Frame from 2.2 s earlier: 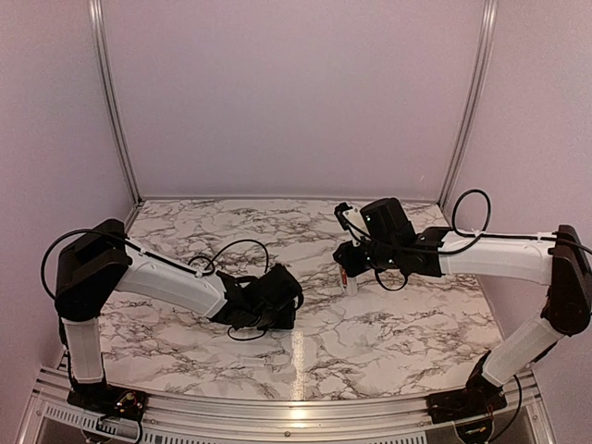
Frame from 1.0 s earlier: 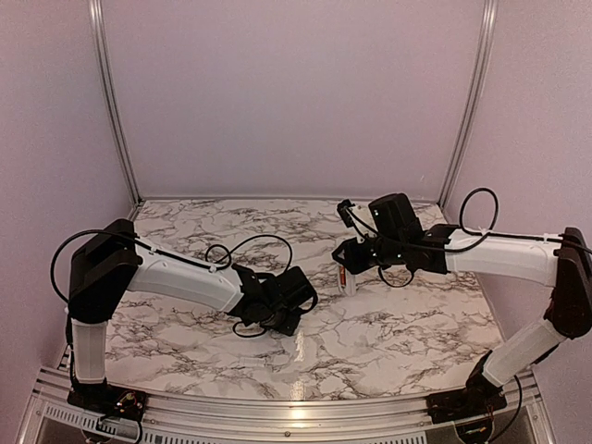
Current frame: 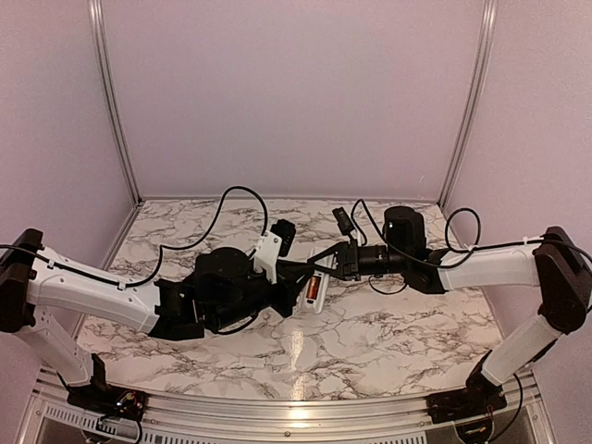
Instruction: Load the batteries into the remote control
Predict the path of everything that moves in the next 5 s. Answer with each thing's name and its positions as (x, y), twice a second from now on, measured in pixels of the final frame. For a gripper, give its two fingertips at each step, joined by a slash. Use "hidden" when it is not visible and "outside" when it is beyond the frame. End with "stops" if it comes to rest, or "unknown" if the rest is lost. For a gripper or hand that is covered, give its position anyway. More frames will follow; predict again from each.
white remote control: (318, 281) (314, 282) (314, 280) (314, 279) (314, 279) (313, 283) (312, 295) (310, 307) (308, 313) stops
orange battery: (315, 288) (310, 289) hidden hidden (312, 286) (312, 291) (311, 303) (309, 314) (308, 320) stops
orange battery: (310, 287) (306, 288) hidden hidden (308, 286) (309, 291) (307, 302) (304, 314) (303, 320) stops
left gripper: (312, 275)/(310, 269) (314, 272)/(313, 267) (319, 269)/(316, 265) (320, 268)/(317, 265) (317, 271)/(306, 263) (317, 276)/(295, 262) (311, 294)/(296, 281) (306, 312)/(297, 299) (303, 318)/(299, 309) (305, 317)/(301, 311) (306, 318)/(303, 313)
right gripper: (308, 262)/(314, 258) (303, 260)/(310, 256) (303, 255)/(310, 253) (303, 255)/(310, 252) (304, 256)/(311, 252) (304, 264)/(311, 259) (301, 276)/(308, 271) (298, 289)/(305, 283) (295, 296)/(302, 289) stops

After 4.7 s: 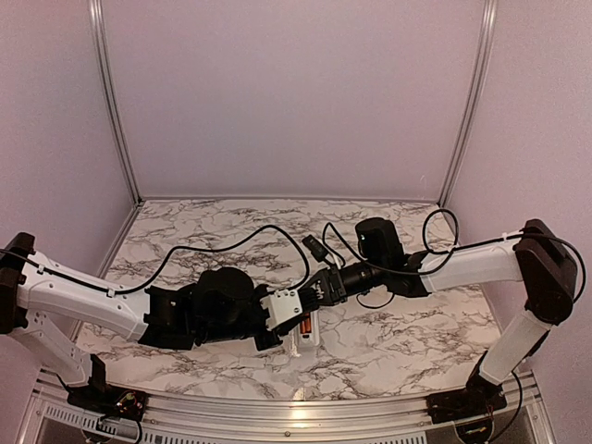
left gripper: (306, 316)/(302, 312) (306, 319)/(303, 314) (306, 322)/(303, 317) (305, 325)/(303, 320) (304, 328)/(302, 324) stops

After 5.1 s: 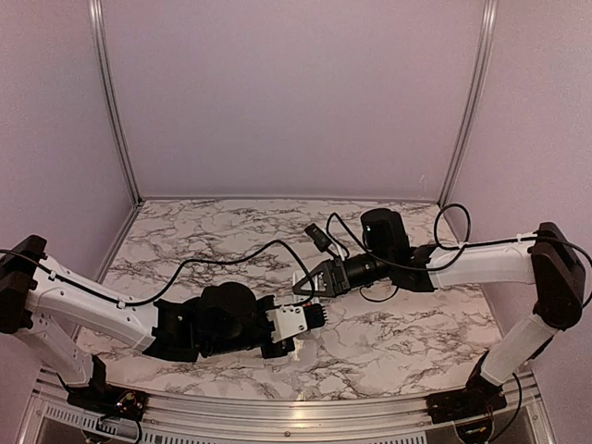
white remote control: (307, 306) (307, 301) (309, 287) (308, 285) (306, 284) (310, 277) (329, 262) (334, 282) (325, 285) (324, 287) (315, 304)
orange battery: hidden (309, 308) (310, 297) (308, 295) (307, 294) (311, 287) (330, 271) (334, 291) (324, 294) (321, 296) hidden
orange battery: hidden (304, 308) (304, 297) (304, 295) (302, 294) (306, 287) (325, 270) (329, 290) (320, 294) (317, 295) hidden
left gripper: (302, 331)/(300, 323) (304, 322)/(289, 303) (296, 301)/(273, 281) (306, 297)/(298, 290) (310, 292)/(308, 289) (312, 286)/(310, 283) (293, 287)/(292, 284) (278, 309)/(276, 306) (324, 307)/(304, 297) (333, 304)/(316, 295) (319, 319)/(306, 310)
right gripper: (292, 290)/(300, 284) (293, 285)/(300, 279) (295, 272)/(302, 267) (295, 271)/(301, 266) (293, 269)/(300, 264) (297, 262)/(304, 257) (319, 246)/(325, 243) (323, 267)/(329, 262) (314, 273)/(321, 269) (313, 276)/(319, 270) (327, 266)/(330, 261)

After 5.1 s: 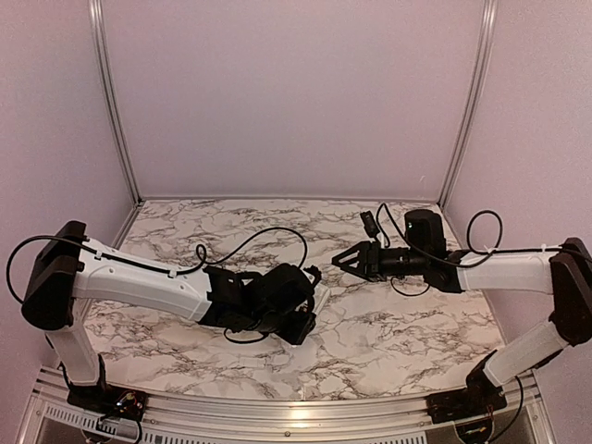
white remote control: (313, 309) (312, 326) (311, 332) stops
white battery cover: (248, 363) (248, 363) (248, 363) (248, 363) hidden hidden hidden hidden hidden (266, 354) (266, 354)
left gripper: (314, 324)/(302, 314) (314, 340)/(300, 331) (311, 346)/(291, 338) (290, 345)/(271, 348) (270, 359)/(246, 360) (262, 368)/(233, 367) (266, 369)/(239, 368) (268, 369)/(242, 368) (268, 366)/(243, 366) (268, 341)/(244, 347) (270, 355)/(239, 358)
right gripper: (332, 263)/(333, 258) (353, 245)/(354, 240) (366, 234)/(367, 229) (361, 248)/(362, 242) (359, 252)/(361, 247) (359, 254)/(361, 249) (360, 254)/(362, 250) (361, 255)/(362, 250) (359, 256)/(360, 251) (356, 259)/(357, 254) (355, 258)/(356, 253)

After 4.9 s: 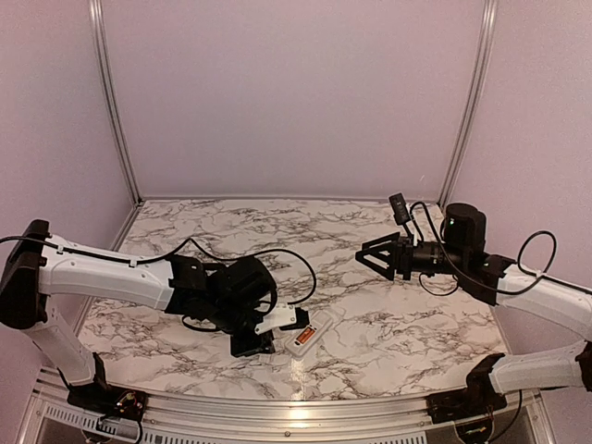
white battery cover: (266, 354) (266, 354) (268, 355) (275, 352) (282, 338) (287, 327) (287, 334) (287, 337) (284, 332) (285, 309) hidden
left gripper: (272, 352)/(240, 356) (265, 363)/(239, 365) (265, 364)/(250, 367) (272, 363)/(262, 363) (269, 353)/(268, 348) (267, 346)/(273, 337) (266, 353)/(273, 344) (265, 355)/(273, 344) (258, 354)/(278, 326) (266, 323)/(267, 287) (273, 331)/(271, 298)
right gripper: (355, 258)/(356, 253) (355, 258)/(356, 253) (355, 258)/(356, 253) (354, 260)/(355, 255) (346, 288)/(334, 268) (334, 317)/(311, 283) (307, 339)/(288, 314) (297, 342)/(286, 330) (294, 337)/(289, 329) (295, 315)/(292, 308) (296, 323)/(294, 317)

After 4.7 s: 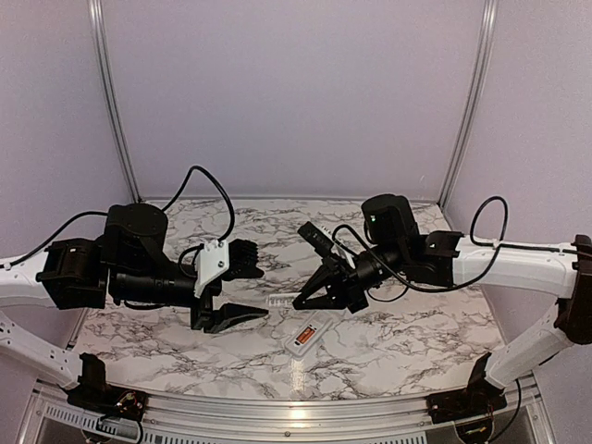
white battery cover: (285, 301) hidden hidden hidden hidden (286, 328) (287, 340) (288, 344) stops
left gripper: (268, 313)/(264, 273) (276, 341)/(276, 312) (287, 343)/(286, 321) (291, 339)/(290, 329) (284, 339)/(283, 334) (286, 336)/(283, 331) (288, 346)/(284, 342) stops
right gripper: (295, 307)/(293, 301) (297, 331)/(295, 325) (298, 331)/(295, 326) (300, 333)/(296, 325) (309, 304)/(308, 298) (318, 306)/(316, 301) (321, 319)/(320, 314) (324, 323)/(322, 318) (326, 325)/(324, 321) stops

